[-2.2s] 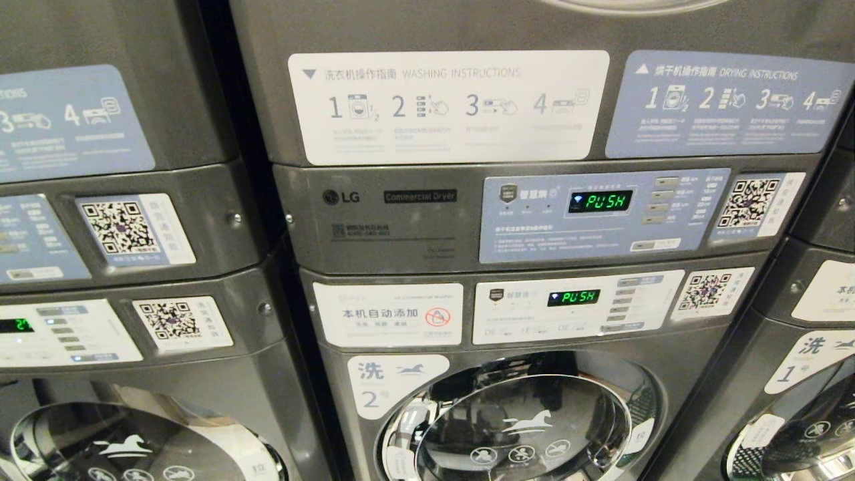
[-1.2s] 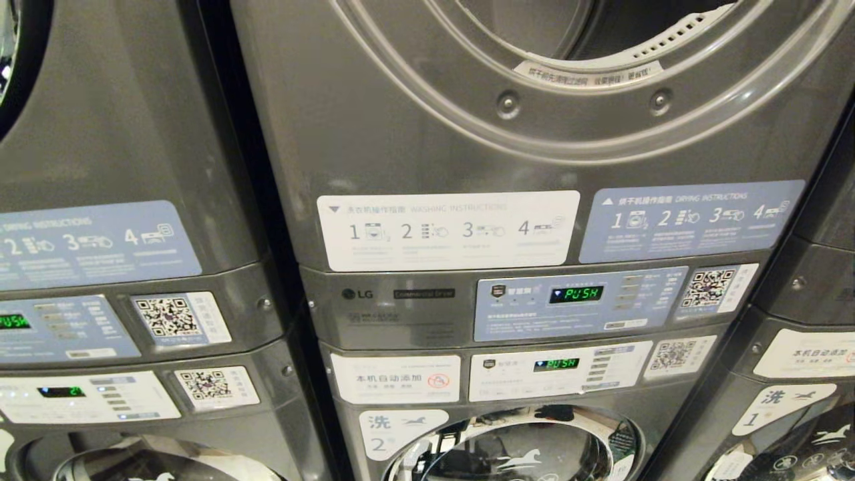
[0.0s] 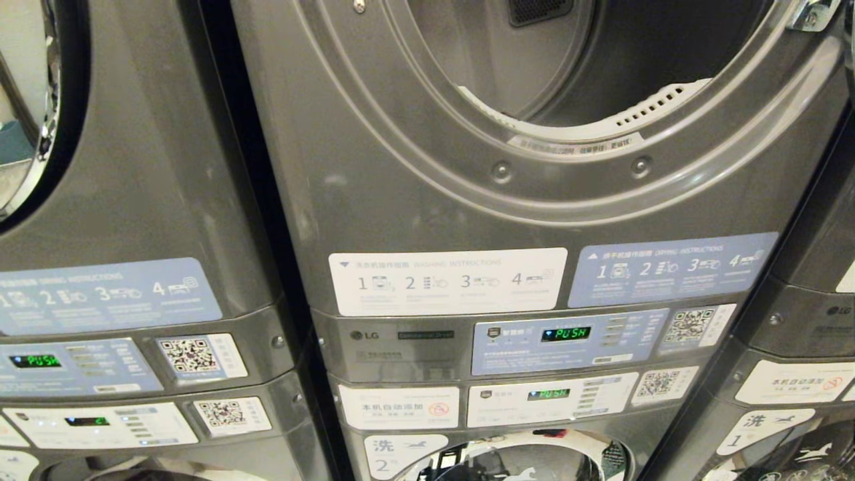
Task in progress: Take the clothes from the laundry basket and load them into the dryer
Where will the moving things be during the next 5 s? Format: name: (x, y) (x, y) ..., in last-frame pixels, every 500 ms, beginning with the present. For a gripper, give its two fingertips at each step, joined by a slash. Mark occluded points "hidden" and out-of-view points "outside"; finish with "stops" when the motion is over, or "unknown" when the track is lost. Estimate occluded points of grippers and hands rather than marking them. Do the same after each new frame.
black drawstring shorts: hidden hidden hidden hidden hidden hidden hidden hidden hidden (831, 267) (700, 127)

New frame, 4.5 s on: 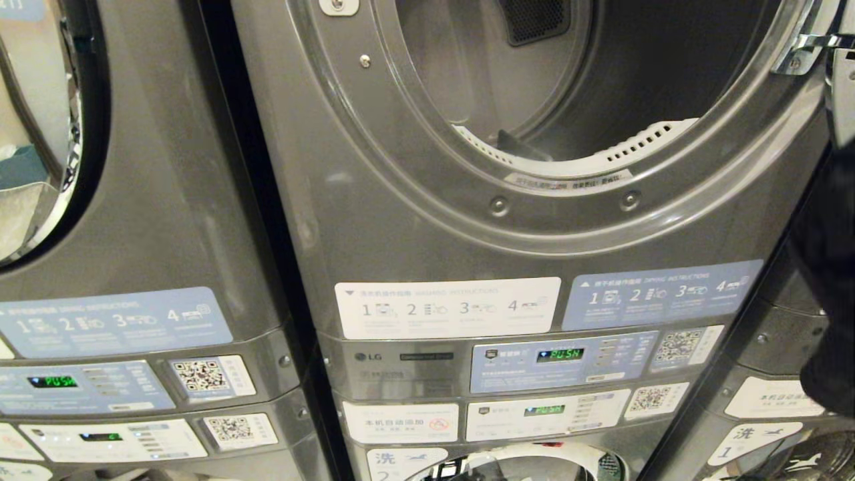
black drawstring shorts: (831, 267) (691, 117) (620, 118) (625, 150) (615, 155) (615, 150) (615, 144) (658, 122) (637, 130) (634, 134) (631, 135)
right gripper: outside outside outside (599, 3)/(609, 0) (570, 5)/(580, 0) outside outside outside outside outside outside

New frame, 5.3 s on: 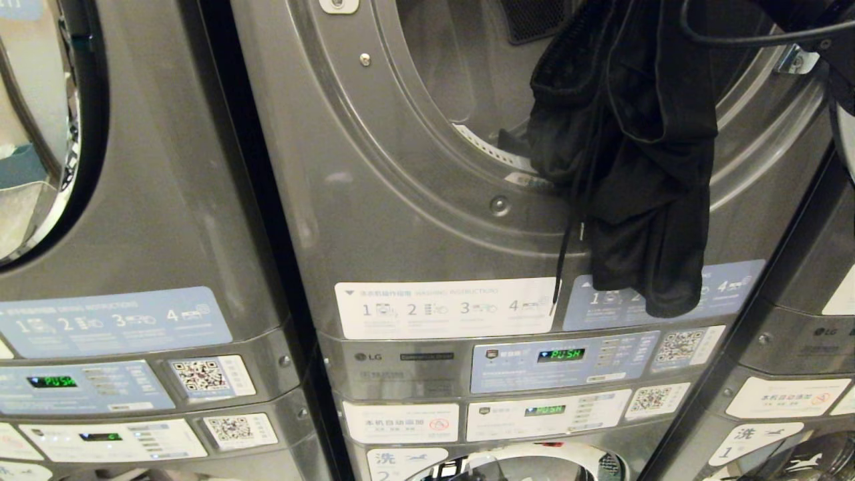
black drawstring shorts: (628, 136) (624, 139) (617, 142) (618, 144) (624, 144) (630, 144) (633, 146) (623, 158) (623, 177) (631, 197) (631, 201)
right gripper: outside outside outside outside outside outside outside (583, 24)/(593, 13) (568, 21)/(601, 8) (554, 17)/(612, 0) outside

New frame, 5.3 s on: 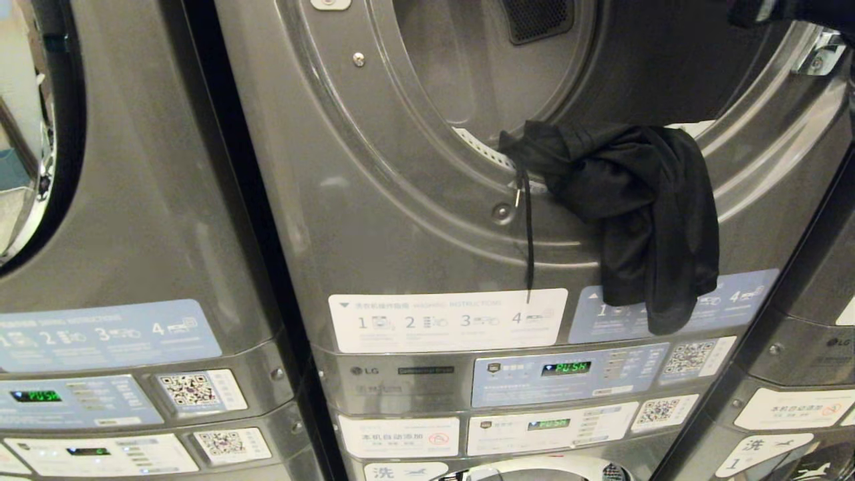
black drawstring shorts: (631, 203) (631, 203) (631, 203) (629, 203) (627, 203) (625, 193) (611, 164) (583, 127) (568, 107) stops
right gripper: outside outside outside (638, 249)/(719, 207) (619, 240)/(680, 210) (638, 217)/(662, 204) (643, 158)/(654, 151) (605, 81)/(614, 74) (552, 27)/(561, 20) (564, 24)/(574, 18) (553, 47)/(562, 41)

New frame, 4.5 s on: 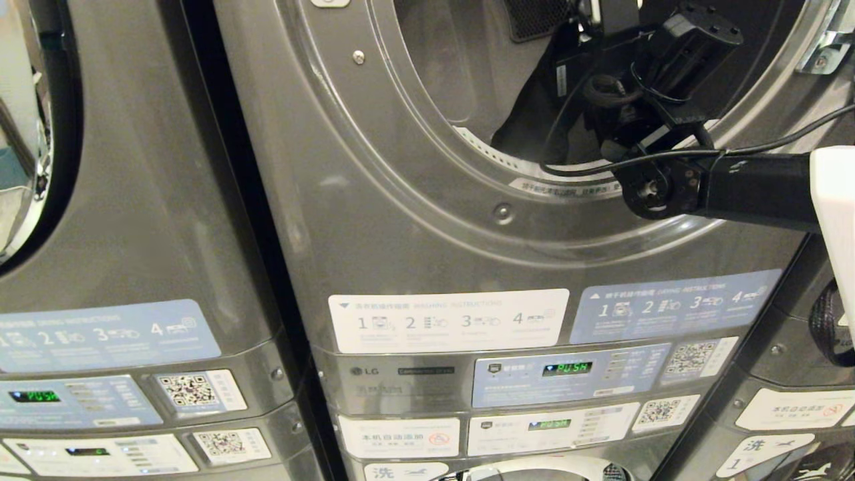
black drawstring shorts: (572, 107) (567, 112) (567, 125) (573, 141) stops
right gripper: (565, 24)/(574, 17) (552, 49)/(561, 42) (553, 81)/(581, 64) (567, 89)/(620, 62) (622, 115)/(675, 94) (731, 200)/(780, 187) outside outside outside outside outside

